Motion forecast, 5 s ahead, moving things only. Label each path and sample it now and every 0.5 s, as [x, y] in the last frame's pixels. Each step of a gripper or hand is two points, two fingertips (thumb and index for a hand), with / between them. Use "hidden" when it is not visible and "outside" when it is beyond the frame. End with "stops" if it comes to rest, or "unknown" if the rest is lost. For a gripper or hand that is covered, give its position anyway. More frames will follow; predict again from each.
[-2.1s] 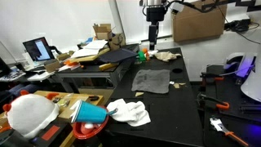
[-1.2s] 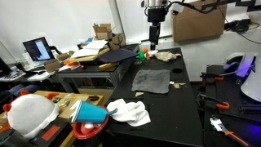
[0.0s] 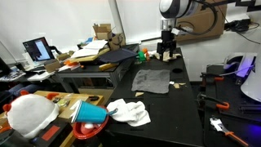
grey cloth: [151, 81] [151, 81] [151, 81] [151, 81] [151, 81] [151, 81] [153, 80] [156, 78] [156, 76] [156, 74] [154, 76]
gripper: [170, 57]/[162, 60] [171, 63]/[161, 66] [172, 65]/[163, 68] [174, 66]/[165, 69] [172, 67]/[163, 71] [169, 71]/[160, 75] [169, 72]/[163, 74] [165, 70]/[164, 70] [161, 63]/[161, 63] [151, 61]/[150, 61] [146, 63]/[146, 64]

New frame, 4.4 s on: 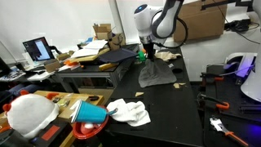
grey cloth: [157, 74] [155, 75] [153, 77] [151, 78] [153, 76] [162, 73] [164, 74] [165, 75] [166, 73] [170, 72] [170, 72]
gripper: [153, 61]/[152, 61] [146, 63]/[146, 63] [150, 65]/[150, 65] [154, 66]/[154, 66] [155, 63]/[155, 63] [170, 60]/[170, 61] [173, 70]/[172, 70] [175, 71]/[174, 71] [178, 63]/[178, 63] [181, 54]/[175, 54] [167, 57]/[157, 59]

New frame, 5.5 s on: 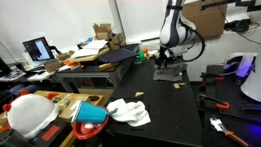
grey cloth: [170, 72] [170, 72] [170, 72] [169, 72] [167, 73] [161, 76] [157, 78] [157, 78] [157, 78] [157, 78] [150, 81]
gripper: [165, 67]/[160, 68] [159, 71]/[159, 71] [158, 75]/[158, 75] [160, 76]/[160, 76] [158, 78]/[158, 78] [149, 80]/[149, 81] [137, 83]/[137, 83] [134, 81]/[134, 82] [146, 80]/[146, 80] [144, 81]/[144, 81] [136, 84]/[136, 84]

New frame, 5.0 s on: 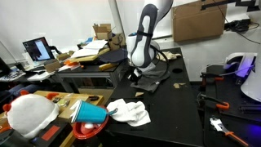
gripper: [136, 84]/[136, 84] [132, 84]/[132, 84] [144, 75]/[140, 77] [170, 67]/[160, 72] [178, 68]/[167, 72] [177, 68]/[166, 71] [170, 69]/[162, 71] [169, 73]/[158, 76] [171, 70]/[160, 73] [169, 70]/[160, 72] [166, 72]/[163, 73]

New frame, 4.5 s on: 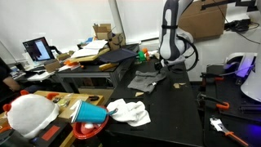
grey cloth: [147, 81] [147, 81] [147, 81] [146, 81] [145, 80] [144, 80] [143, 81] [142, 82] stops
gripper: [169, 70]/[160, 72] [166, 72]/[163, 73] [164, 72]/[164, 72] [162, 69]/[162, 69] [156, 65]/[156, 65] [144, 65]/[144, 65] [140, 66]/[140, 66] [137, 69]/[137, 69] [135, 69]/[135, 69] [131, 71]/[131, 71] [129, 75]/[129, 75]

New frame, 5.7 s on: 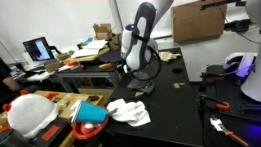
human hand (operator) on the right: outside outside outside outside [259, 22]/[255, 25] [257, 23]/[252, 27] [255, 25]/[250, 30] [257, 26]/[251, 31] [258, 25]/[253, 31] outside outside
gripper: [130, 71]/[122, 74] [140, 67]/[129, 70] [148, 66]/[138, 68] [145, 68]/[135, 68] [145, 68]/[134, 68] [143, 69]/[133, 69] [143, 70]/[133, 71] [141, 73]/[134, 74] [139, 74]/[137, 74] [137, 74]/[137, 74] [136, 66]/[135, 66]

